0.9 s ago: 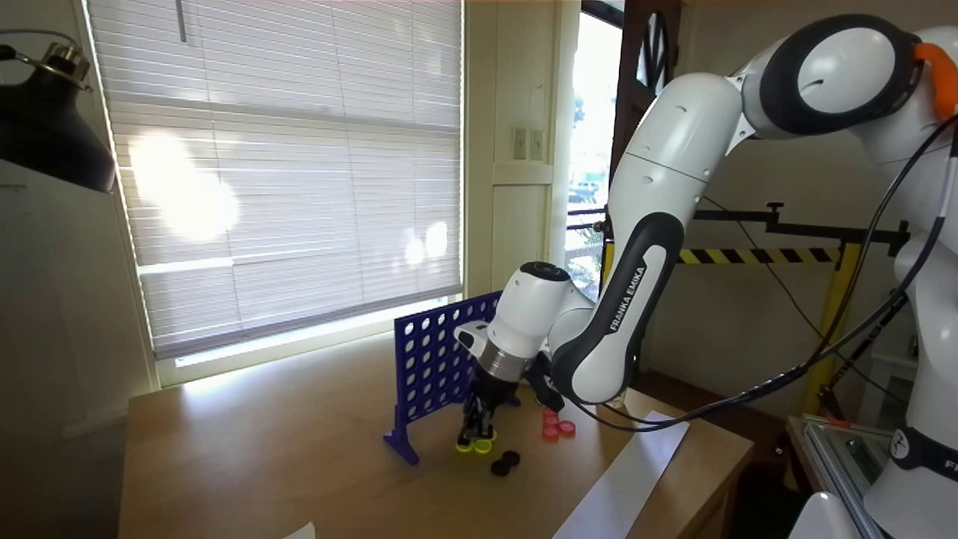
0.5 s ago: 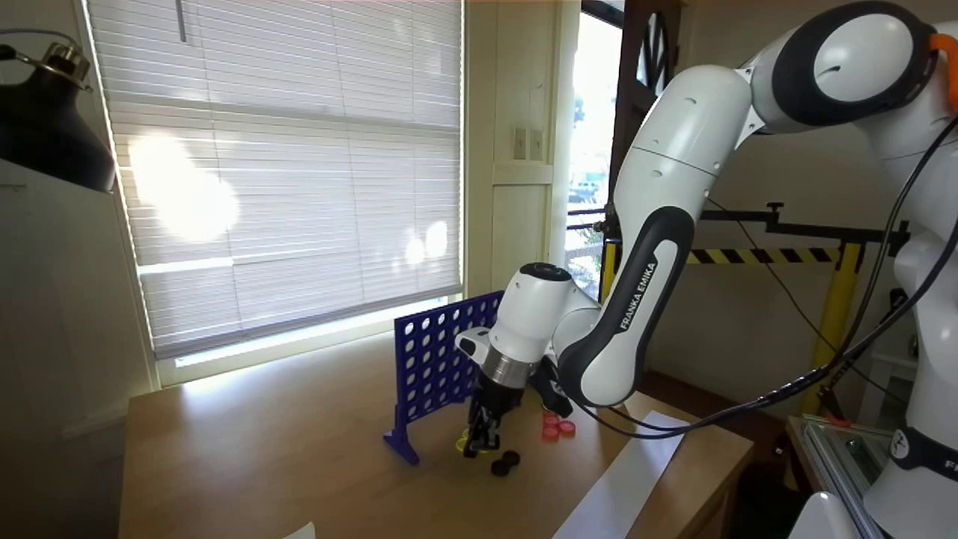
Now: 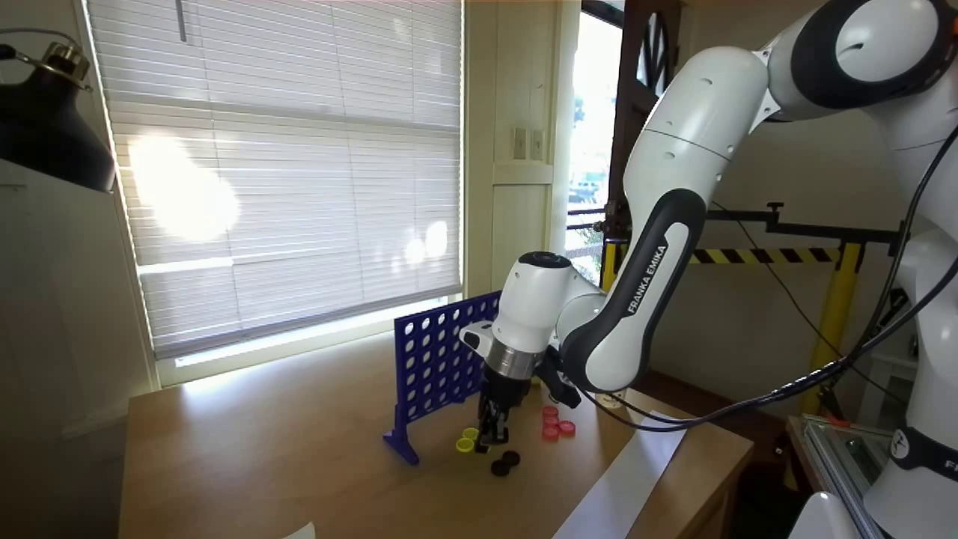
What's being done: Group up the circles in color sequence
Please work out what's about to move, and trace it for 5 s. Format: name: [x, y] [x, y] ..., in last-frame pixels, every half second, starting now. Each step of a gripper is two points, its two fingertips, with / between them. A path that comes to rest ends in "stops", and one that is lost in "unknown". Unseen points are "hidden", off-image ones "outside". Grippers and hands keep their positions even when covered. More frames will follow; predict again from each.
black disc: [500, 469] [500, 469] [500, 469] [500, 470] [500, 474] [506, 483] [522, 485] stops
gripper: [480, 449]/[480, 449] [496, 455]/[496, 455] [504, 457]/[504, 457] [505, 463]/[505, 463] [504, 468]/[504, 468] [510, 478]/[510, 479] [527, 478]/[527, 479] [520, 472]/[520, 472] [521, 443]/[521, 443] [518, 443]/[518, 443] [516, 453]/[516, 454]

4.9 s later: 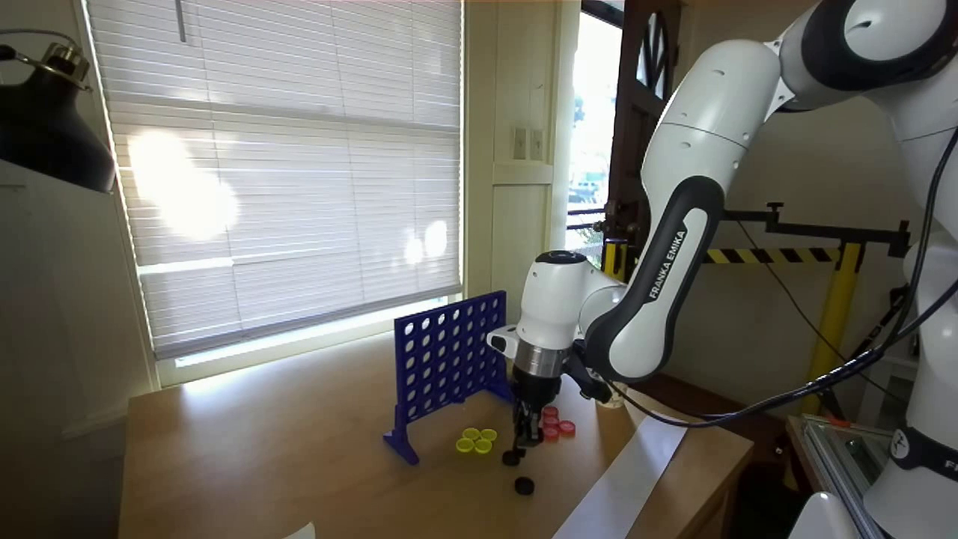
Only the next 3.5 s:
black disc: [510, 458] [510, 458] [511, 459] [513, 461] [516, 466] [519, 472] stops
gripper: [518, 452]/[518, 453] [510, 452]/[510, 452] [511, 455]/[511, 455] [514, 460]/[514, 460] [518, 467]/[518, 468] [519, 470]/[519, 470] [517, 467]/[518, 470] [503, 421]/[508, 444]

